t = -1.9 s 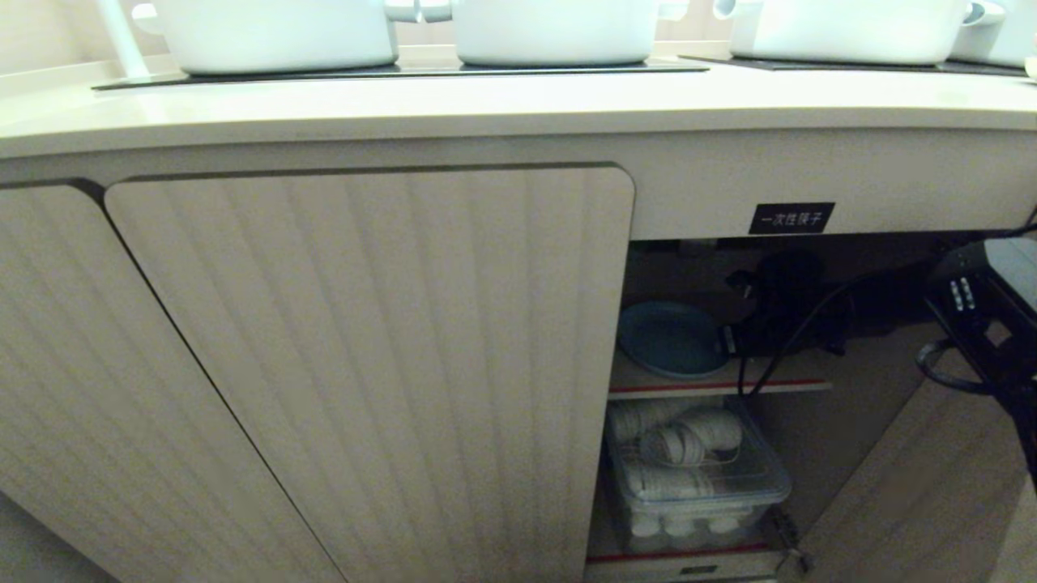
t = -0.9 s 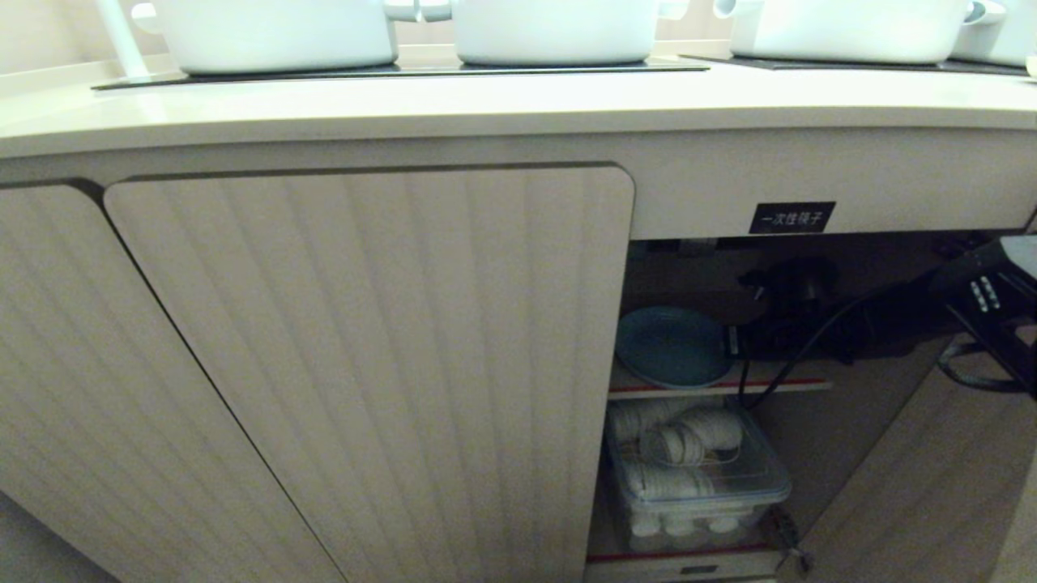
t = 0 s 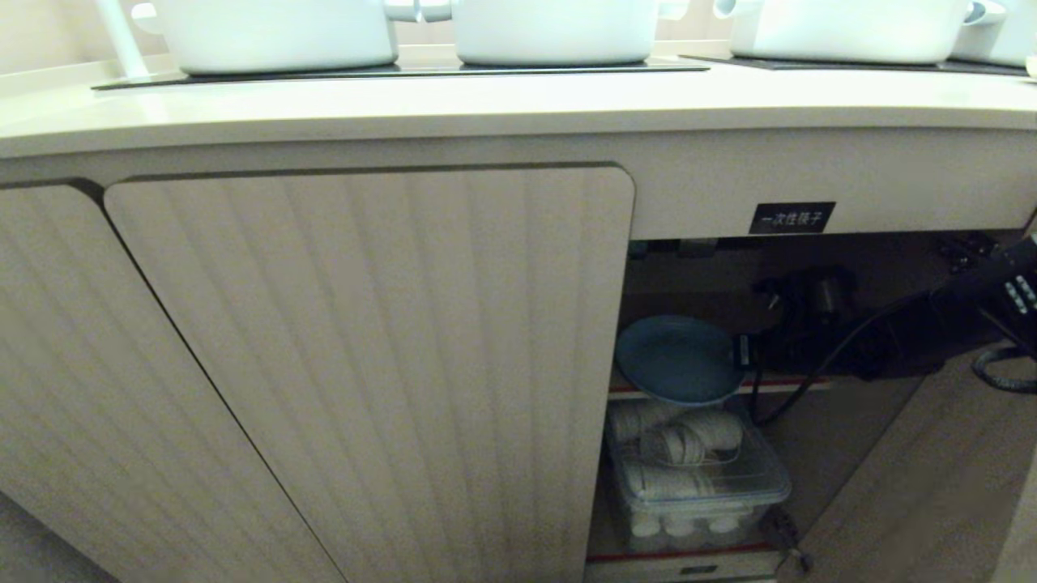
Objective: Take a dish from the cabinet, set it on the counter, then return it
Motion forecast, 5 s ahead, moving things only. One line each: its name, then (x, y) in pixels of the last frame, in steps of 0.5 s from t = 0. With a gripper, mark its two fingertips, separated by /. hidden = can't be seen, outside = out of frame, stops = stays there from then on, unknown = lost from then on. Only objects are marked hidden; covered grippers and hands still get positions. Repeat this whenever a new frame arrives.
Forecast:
blue plate: (679, 360) (677, 367) (677, 379) (681, 385) (685, 391) (690, 401) (700, 419) (709, 438) (717, 455) (723, 470) (732, 496)
robot's right gripper: (734, 358)/(738, 358) (730, 365)/(734, 366) (730, 370)/(734, 371) (737, 374)/(741, 374) (740, 377)/(743, 378) (747, 384)/(751, 385) (757, 401)/(761, 402) (769, 419)/(773, 420) (778, 437)/(782, 438) (786, 454)/(791, 455) (798, 474)/(802, 475)

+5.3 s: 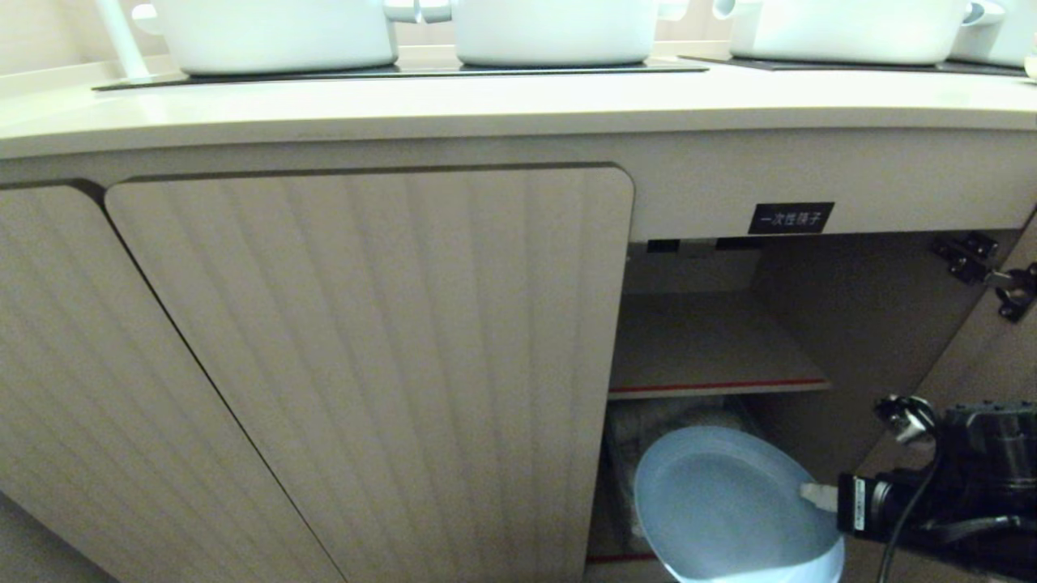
blue plate: (739, 515) (748, 530) (762, 554) (768, 571) (772, 581) (779, 581) (785, 581) stops
robot's right gripper: (805, 493)/(810, 494) (813, 499)/(817, 500) (832, 535)/(836, 535) (837, 549)/(842, 549) (848, 564)/(852, 565) outside outside outside stops

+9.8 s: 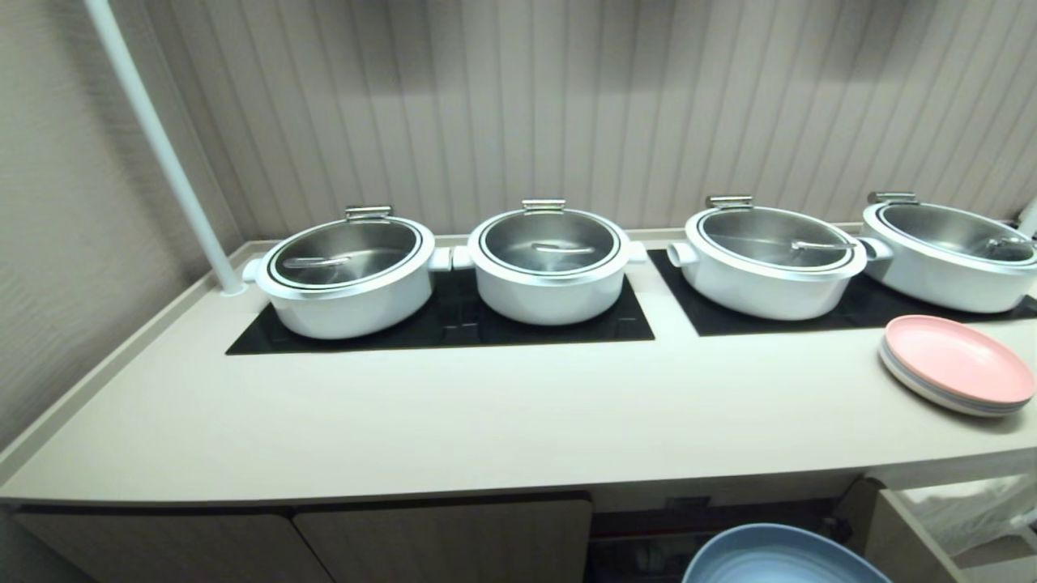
blue plate: (796, 581) (796, 581) (796, 581) (796, 581) (797, 579) (800, 576) (793, 556) (774, 518) (743, 478) (719, 454) (704, 444)
robot's right gripper: outside outside outside outside outside outside (878, 541)/(883, 542) (846, 500)/(850, 501) (809, 454)/(813, 456) (776, 439)/(780, 441) (750, 437)/(753, 438)

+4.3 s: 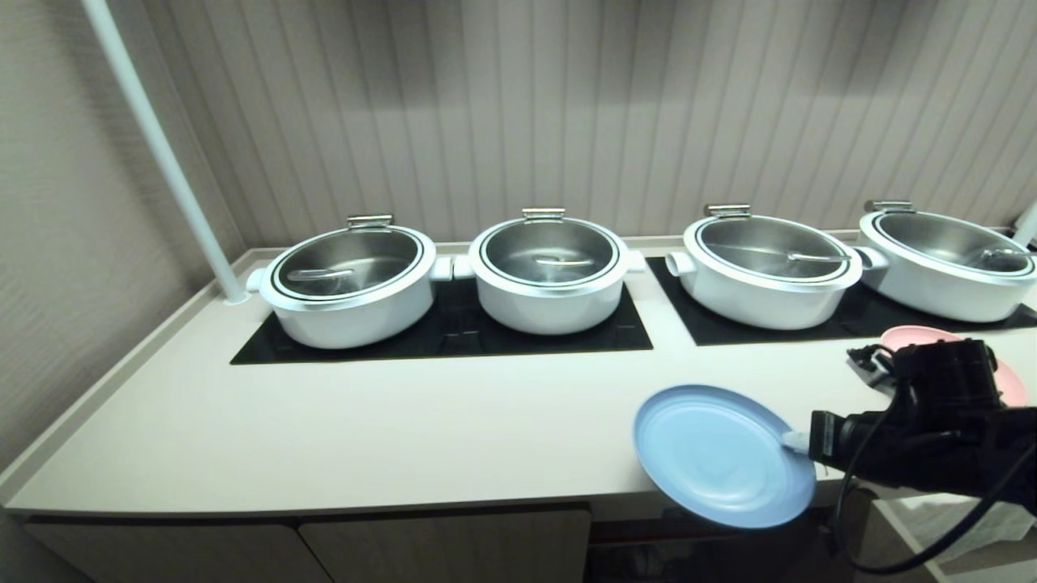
blue plate: (724, 457) (709, 447) (693, 438) (679, 429) (675, 424) (672, 419) stops
robot's right gripper: (787, 443)/(790, 445) (757, 439)/(760, 441) (741, 432)/(745, 433) (735, 422)/(738, 423) (728, 415)/(731, 416) (726, 416)/(730, 417) (726, 414)/(729, 416) (726, 413)/(729, 414) (726, 410)/(729, 411) (726, 410)/(730, 411) (718, 408)/(737, 415)

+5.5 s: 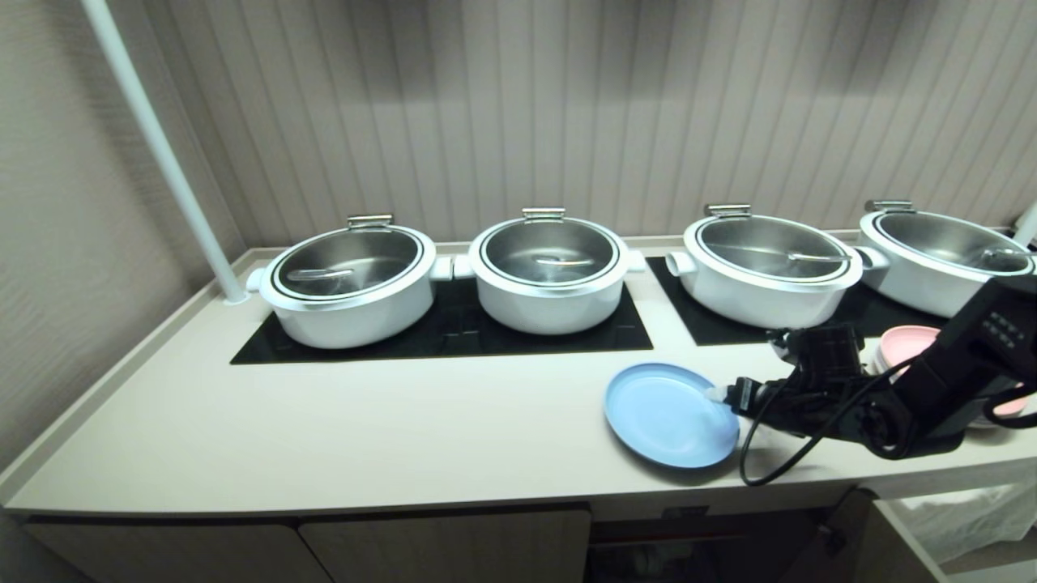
robot's right gripper: (708, 398)/(750, 413) (704, 375)/(751, 390) (706, 353)/(757, 361) (727, 362)/(761, 364) (760, 376)/(762, 376) (792, 397)/(795, 397) (864, 399)/(867, 399) (987, 400)/(991, 400) outside outside outside

